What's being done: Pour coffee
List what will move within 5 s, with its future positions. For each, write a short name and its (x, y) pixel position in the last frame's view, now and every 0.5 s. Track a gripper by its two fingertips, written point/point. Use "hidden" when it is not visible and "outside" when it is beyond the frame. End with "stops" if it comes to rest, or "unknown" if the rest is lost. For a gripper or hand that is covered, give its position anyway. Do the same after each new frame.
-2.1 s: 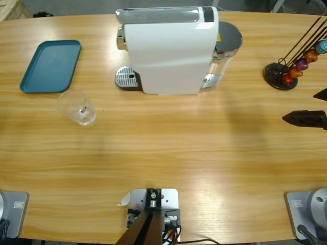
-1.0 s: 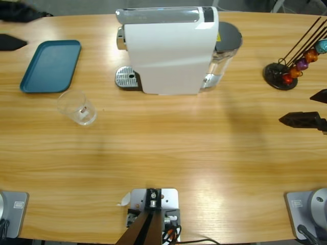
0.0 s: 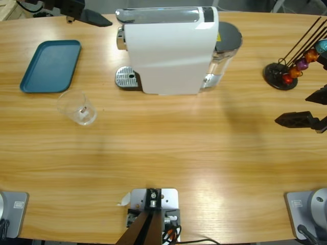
silver coffee machine lever: (157, 16) (159, 13) (161, 10) (175, 6) (195, 3) stops
robot's left gripper: (102, 13)/outside (113, 5)/(113, 5) (112, 6)/(112, 6) outside outside (5, 52)/(30, 92) outside/(13, 98) outside/(13, 98) outside/(13, 98) outside/(14, 98) outside/(15, 98)
robot's right gripper: (287, 117)/(318, 96) (286, 117)/(318, 96) (284, 119)/(315, 98) (284, 119)/(315, 98) (290, 112)/(324, 93) outside (323, 50)/outside (319, 49)/outside (320, 47)/outside (325, 47)/outside (323, 47)/outside

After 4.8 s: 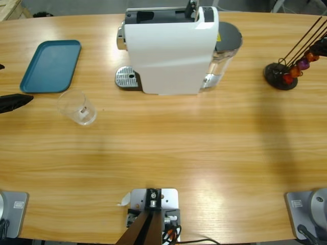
robot's left gripper: outside/(14, 97) outside/(16, 100) outside/(16, 101) outside/(16, 101) outside/(17, 103) outside/(17, 103) outside/(18, 106) outside/(19, 107) outside/(21, 113) stops
robot's right gripper: (324, 47)/outside (324, 48)/outside (317, 48)/outside (317, 50)/outside (321, 50)/outside (323, 48)/outside (326, 48)/outside (326, 47)/outside outside outside outside

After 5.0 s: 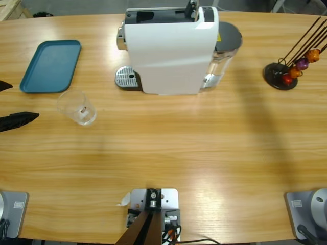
blue coffee capsule: hidden hidden (129, 7) (134, 6) (137, 7) (142, 9) hidden hidden hidden hidden hidden
robot's left gripper: outside/(22, 115) outside outside outside stops
robot's right gripper: outside outside (134, 6)/(135, 1) outside (146, 8)/(147, 4) (147, 19)/outside (145, 19)/outside (147, 38)/(147, 38) outside outside outside

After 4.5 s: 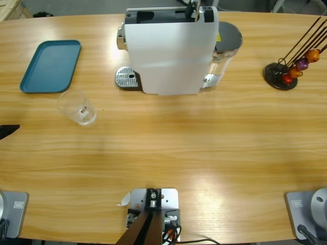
silver coffee machine lever: (195, 3) (191, 3) (188, 3) (180, 4) hidden (156, 12) (157, 15) stops
robot's left gripper: outside outside outside outside outside outside outside/(0, 129) outside/(1, 129) (3, 70)/(29, 101) (44, 89)/(67, 112) (56, 94)/(78, 116)
robot's right gripper: outside outside outside outside outside (132, 2)/(132, 2) (133, 15)/(133, 15) (101, 12)/(146, 11) (183, 6)/outside (196, 58)/(227, 44) (193, 66)/(223, 53)

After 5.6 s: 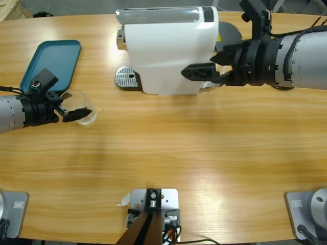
clear glass cup: (79, 107) (82, 96) (92, 70) (104, 61) (113, 63) (118, 65) (122, 66) stops
robot's left gripper: (72, 102)/(74, 104) (75, 100)/(75, 100) (82, 59)/(82, 59) (103, 52)/(103, 52) (115, 55)/(115, 55) (118, 57)/(118, 57) (120, 58)/(120, 58) (117, 47)/(123, 67) (117, 49)/(123, 69) (118, 50)/(125, 75) (115, 49)/(123, 74)
robot's right gripper: (192, 69)/(221, 57) (193, 72)/(221, 61) (201, 63)/(229, 56) (200, 69)/(227, 62) (200, 71)/(227, 64) (223, 71)/(250, 62) (232, 82)/(258, 72) (233, 83)/(259, 73) (233, 85)/(259, 74) (233, 88)/(259, 77) (240, 92)/(266, 81)

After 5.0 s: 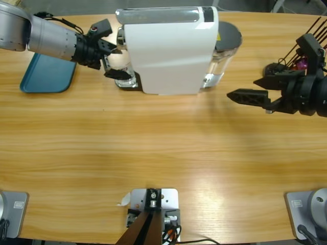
robot's left gripper: (115, 49)/(123, 74) (86, 54)/(95, 82) (56, 87)/(63, 120) (58, 94)/(65, 126) (60, 96)/(67, 127) (60, 96)/(67, 127) (60, 96)/(67, 127) (60, 96)/(67, 127) (61, 97)/(68, 128) (61, 97)/(68, 128) (63, 99)/(70, 129)
robot's right gripper: (240, 92)/(266, 81) (261, 77)/(292, 62) outside outside outside outside (212, 0)/(212, 0) outside outside outside outside

